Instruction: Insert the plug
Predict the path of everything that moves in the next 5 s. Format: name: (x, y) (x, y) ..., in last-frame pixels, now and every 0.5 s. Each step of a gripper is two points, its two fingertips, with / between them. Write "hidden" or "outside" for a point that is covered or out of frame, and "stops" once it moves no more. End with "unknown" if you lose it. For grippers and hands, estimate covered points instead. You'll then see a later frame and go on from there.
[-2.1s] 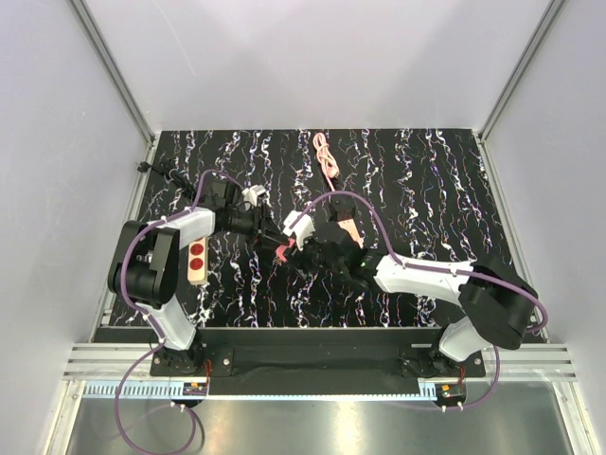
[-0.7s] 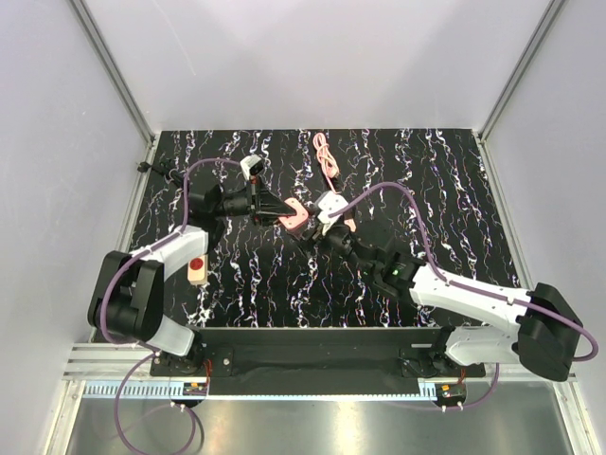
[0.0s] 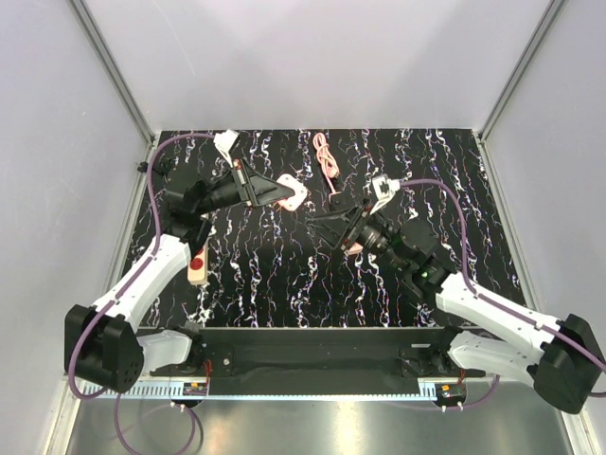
pink plug adapter: (291, 192) (298, 191) (300, 189) (301, 193) (307, 236) (312, 271) (310, 273) (308, 279) (305, 287) (305, 291) (306, 277)
robot's left gripper: (293, 191)/(294, 190) (300, 190)/(301, 190) (302, 187)/(302, 187) (305, 194)/(305, 194) (301, 218)/(304, 222) (304, 269)/(305, 277) (305, 263)/(310, 273) (302, 271)/(308, 280) (306, 262)/(313, 271) (305, 280)/(307, 283) (310, 274)/(311, 275)
robot's right gripper: (306, 220)/(313, 215) (290, 215)/(292, 212) (291, 211)/(294, 207) (296, 203)/(298, 201) (312, 243)/(313, 241) (315, 279)/(315, 277) (315, 281)/(315, 279) (313, 286)/(312, 284) (310, 296)/(309, 294) (310, 295)/(309, 292) (310, 267)/(312, 260)

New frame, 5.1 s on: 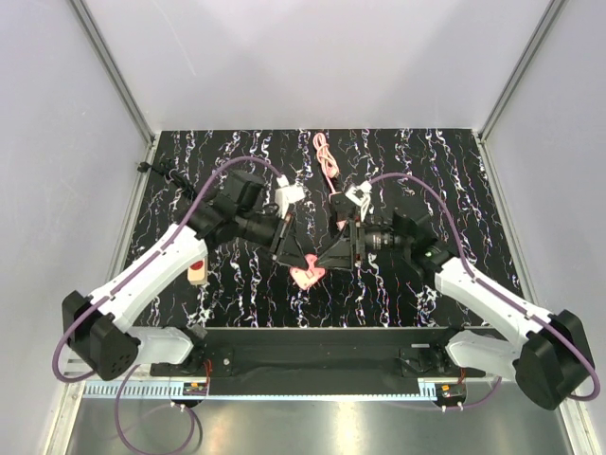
pink plug adapter: (307, 271) (309, 259) (309, 256) (308, 254) (306, 252) (306, 255) (305, 258) (300, 257) (278, 245) (199, 209) (192, 222)
robot's left gripper: (307, 265)/(309, 266) (307, 253)/(308, 254) (307, 248)/(309, 249) (310, 252)/(313, 257) (315, 257)/(316, 259) (315, 262)/(316, 263) (314, 263)/(316, 264) (314, 264)/(315, 265) (285, 249)/(287, 249) (200, 215)/(204, 214) (192, 224)/(196, 223)
robot's right gripper: (315, 261)/(318, 254) (315, 246)/(315, 243) (318, 252)/(317, 252) (317, 252)/(317, 252) (315, 250)/(315, 249) (315, 253)/(315, 253) (315, 255)/(315, 255) (315, 257)/(315, 257) (318, 233)/(323, 228) (324, 248)/(333, 244) (325, 251)/(333, 247)

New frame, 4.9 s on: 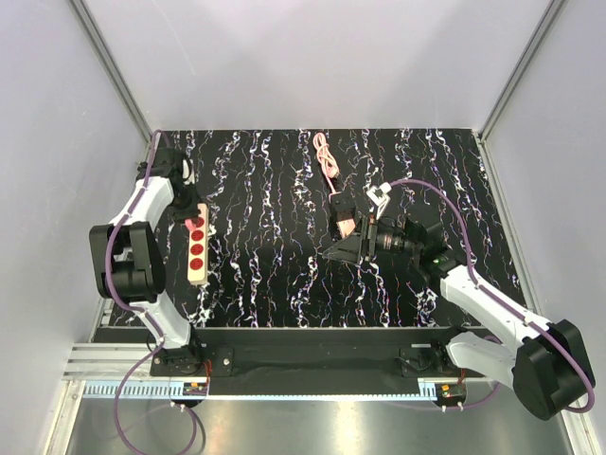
pink plug adapter: (192, 220) (190, 228) stops
robot's left gripper: (192, 223)/(196, 222) (191, 230)/(195, 230) stops

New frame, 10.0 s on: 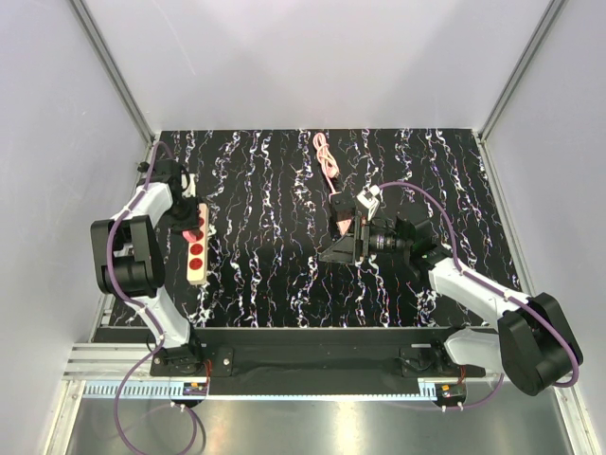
robot's left gripper: (189, 237)/(198, 236) (187, 237)/(196, 236) (186, 238)/(191, 238) stops

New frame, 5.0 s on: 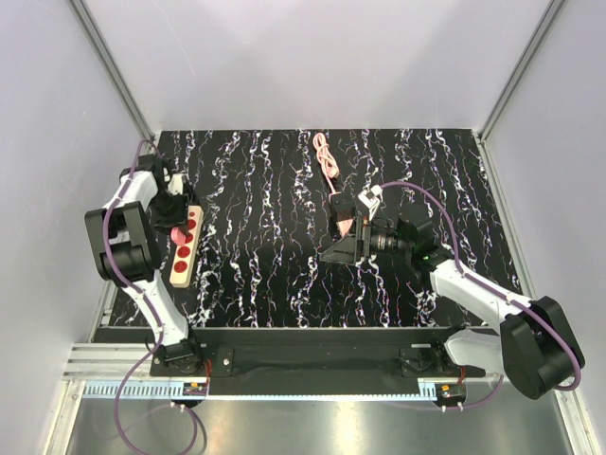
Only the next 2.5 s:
robot's left gripper: (176, 237)/(188, 236) (168, 236)/(191, 234) (166, 222)/(195, 221) (217, 161)/(250, 172) (261, 217)/(284, 234) (261, 217)/(281, 238)
robot's right gripper: (321, 255)/(328, 252) (321, 255)/(328, 252) (321, 256)/(329, 253) (319, 241)/(336, 243) (338, 217)/(363, 219) (345, 209)/(371, 213)

